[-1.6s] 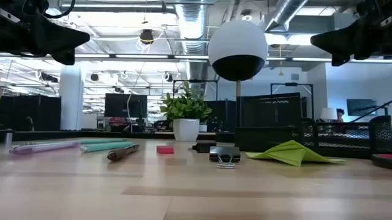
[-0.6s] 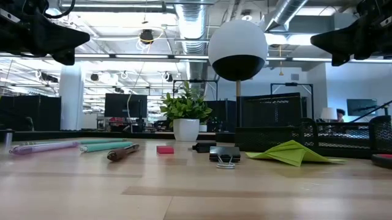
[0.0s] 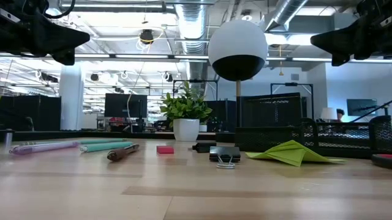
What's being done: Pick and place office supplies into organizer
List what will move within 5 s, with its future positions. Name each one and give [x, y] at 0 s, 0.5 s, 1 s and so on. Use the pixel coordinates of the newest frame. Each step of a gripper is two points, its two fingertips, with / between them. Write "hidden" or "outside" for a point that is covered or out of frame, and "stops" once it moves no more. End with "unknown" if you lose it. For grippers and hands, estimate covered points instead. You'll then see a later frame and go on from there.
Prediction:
mint green pen: [66, 143] [66, 143] [66, 143] [66, 143] [66, 143] [66, 143] [66, 143] [66, 143] [64, 143] [57, 142] [55, 142]
robot's left gripper: [89, 39]/[89, 39] [89, 39]/[89, 39] [90, 38]/[90, 38] [90, 38]/[90, 38] [96, 51]/[94, 48] [105, 28]/[104, 21] [121, 66]/[124, 64] [111, 104]/[115, 102] [98, 125]/[105, 125] [84, 141]/[91, 143] [83, 145]/[90, 147]
robot's right gripper: [310, 41]/[310, 41] [310, 41]/[310, 41] [310, 41]/[310, 41] [310, 41]/[310, 41] [310, 41]/[310, 41] [310, 41]/[310, 41] [310, 41]/[310, 41] [310, 41]/[310, 41] [310, 41]/[310, 41] [310, 52]/[310, 52] [312, 69]/[312, 69]

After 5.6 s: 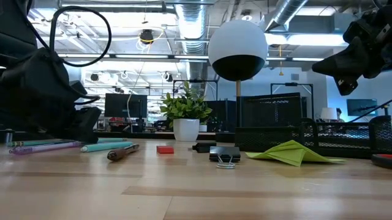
mint green pen: [94, 141] [121, 134] [180, 96] [222, 47] [236, 21] [249, 59] [259, 77] [266, 82] [264, 98] [267, 96] [270, 97]
mint green pen: [55, 142] [67, 144] stops
robot's left gripper: [86, 145]/[88, 146] [121, 136]/[121, 136] [174, 101]/[174, 100] [199, 42]/[199, 42] [212, 16]/[212, 16] [231, 41]/[230, 41] [244, 64]/[243, 64] [249, 66]/[249, 67] [248, 79]/[247, 80] [262, 68]/[259, 71] [268, 66]/[261, 71]
robot's right gripper: [312, 69]/[312, 69] [312, 69]/[312, 69] [312, 69]/[312, 69] [312, 69]/[312, 69] [321, 61]/[321, 61] [322, 71]/[322, 71] [323, 84]/[323, 84] [322, 87]/[322, 87] stops

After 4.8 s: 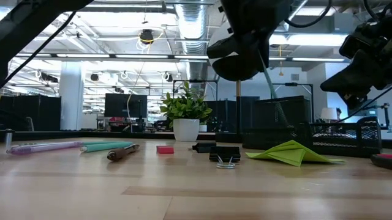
mint green pen: [273, 93] [267, 103] [265, 108] stops
purple pen: [45, 147] [45, 147] [45, 147] [45, 147] [45, 147] [45, 147] [45, 147] [44, 147] [42, 146] [53, 145] [54, 145]
robot's left gripper: [266, 67]/[262, 70] [276, 53]/[270, 62] [233, 17]/[231, 26] outside [147, 8]/[147, 8] [105, 67]/[105, 67] [90, 97]/[90, 97] [77, 126]/[80, 124] [61, 146]/[63, 146] [99, 127]/[101, 127] [103, 130]/[104, 131]
robot's right gripper: [321, 88]/[321, 88] [321, 88]/[321, 88] [323, 87]/[323, 87] [310, 84]/[310, 84] [309, 41]/[309, 41] [314, 62]/[314, 62] [314, 65]/[314, 65] [314, 67]/[314, 67] stops

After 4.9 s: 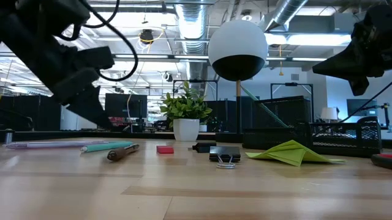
purple pen: [54, 145] [52, 145] [51, 145] [51, 145] [58, 143] [64, 143] [64, 144] [64, 145] [63, 145] [71, 142] [92, 133]
mint green pen: [75, 144] [75, 144] [75, 144] [75, 144] [81, 143] [88, 143] [91, 144] [93, 144] [102, 144] [117, 144] [142, 144]
robot's left gripper: [109, 128]/[110, 129] [80, 135]/[84, 139] [75, 142]/[78, 146] [76, 149]/[81, 151] [82, 145]/[84, 146] [101, 139]/[101, 139] [103, 136]/[108, 135] [105, 149]/[112, 150] [113, 152]/[117, 153] [116, 153]/[117, 153] [133, 133]/[135, 133]

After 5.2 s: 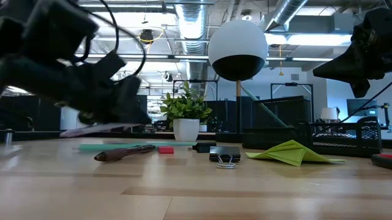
purple pen: [100, 129] [159, 80] [222, 16] [292, 23] [290, 37] [296, 41] [292, 43] [286, 46] [267, 56] [273, 49] [277, 45]
mint green pen: [152, 144] [195, 144] [202, 145] stops
robot's left gripper: [149, 122]/[151, 121] [203, 72]/[205, 71] outside outside [306, 12]/[307, 11] [314, 3]/[315, 2] [306, 3]/[306, 2] [301, 10]/[301, 9] [288, 22]/[289, 21] [295, 16]/[296, 16] [302, 15]/[302, 14]
robot's right gripper: [313, 73]/[313, 73] [313, 73]/[313, 73] [312, 73]/[312, 73] [318, 72]/[318, 72] [321, 71]/[321, 71] [321, 72]/[321, 72] [323, 68]/[323, 68] stops

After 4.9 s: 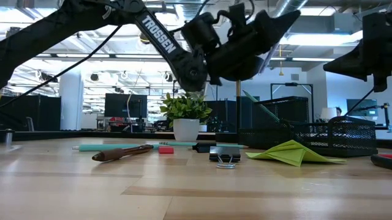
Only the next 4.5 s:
purple pen: [277, 44] [280, 51] [282, 29] [279, 21] [277, 12] [275, 7] [274, 5] stops
robot's left gripper: [299, 13]/[300, 12] [304, 19]/[305, 18] outside outside outside outside outside outside outside outside
robot's right gripper: [324, 67]/[324, 67] [322, 69]/[322, 69] [316, 69]/[316, 69] [309, 29]/[309, 29] [299, 37]/[297, 40] [284, 18]/[279, 29] [266, 25]/[264, 32] [268, 17]/[263, 25] [270, 12]/[264, 18] [269, 17]/[264, 21]

